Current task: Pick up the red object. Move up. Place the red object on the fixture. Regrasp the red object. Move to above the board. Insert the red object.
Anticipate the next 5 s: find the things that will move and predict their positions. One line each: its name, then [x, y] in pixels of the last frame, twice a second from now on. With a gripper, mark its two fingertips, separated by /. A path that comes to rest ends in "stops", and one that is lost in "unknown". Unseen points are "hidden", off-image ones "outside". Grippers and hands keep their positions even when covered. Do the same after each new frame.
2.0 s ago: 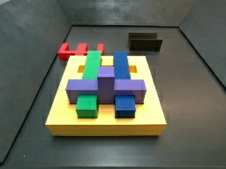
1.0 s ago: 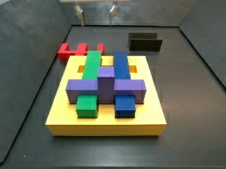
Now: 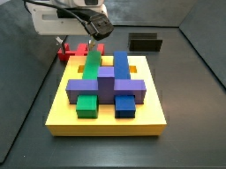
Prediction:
red three-pronged block: [81, 53] [81, 53] [81, 53] [81, 53] [81, 53] [79, 53] [77, 53] [78, 53] [79, 48] [82, 39] [94, 30]
robot gripper: [64, 54]/[90, 53] [63, 58]/[89, 57] [62, 61]/[88, 60] [62, 62]/[88, 60] [63, 62]/[87, 60] [66, 61]/[83, 60] [69, 61]/[79, 60] [71, 60]/[81, 60] [71, 55]/[83, 55] [75, 47]/[87, 46] [87, 36]/[99, 35]

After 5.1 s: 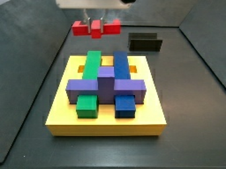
red three-pronged block: [96, 28] [109, 21] [121, 19] [132, 17] [139, 17] [145, 22] [150, 29] [150, 32] [148, 34] [147, 35] [147, 35]
robot gripper: [90, 33]/[102, 33] [103, 23]/[115, 22] [115, 19]/[127, 19] [126, 17]/[138, 17] [134, 16]/[146, 15] [141, 19]/[153, 19] [146, 25]/[158, 25] [147, 29]/[157, 29] [144, 31]/[155, 30] [138, 32]/[160, 31] [138, 27]/[163, 27]

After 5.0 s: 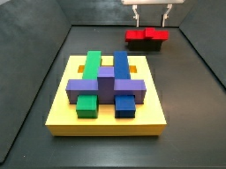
robot gripper: [138, 27]/[163, 27] [140, 23]/[165, 23] [142, 19]/[166, 19] [143, 18]/[168, 18] [143, 19]/[168, 19] [139, 30]/[165, 30] [137, 35]/[162, 35] [137, 36]/[162, 36] [137, 36]/[162, 36] [138, 35]/[161, 35] [141, 34]/[158, 34]

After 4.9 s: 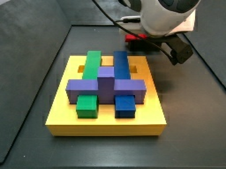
red three-pronged block: [147, 35] [148, 35] [148, 35] [146, 35] [145, 33] hidden hidden hidden [113, 0] [111, 0] [109, 5]
robot gripper: [141, 34]/[159, 35] [145, 34]/[156, 34] [145, 33]/[156, 34] [143, 33]/[155, 34] [142, 31]/[153, 32] outside outside outside outside outside outside

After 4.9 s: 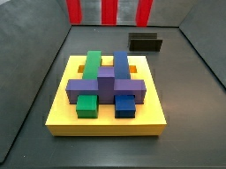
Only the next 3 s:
red three-pronged block: [109, 0] [105, 27] [106, 41] [105, 47] [106, 52] [106, 53] [108, 59]
robot gripper: outside [95, 15]/[114, 15] [97, 31]/[115, 30] [96, 37]/[114, 37] [97, 43]/[114, 43] [98, 45]/[115, 45] [101, 51]/[117, 51]

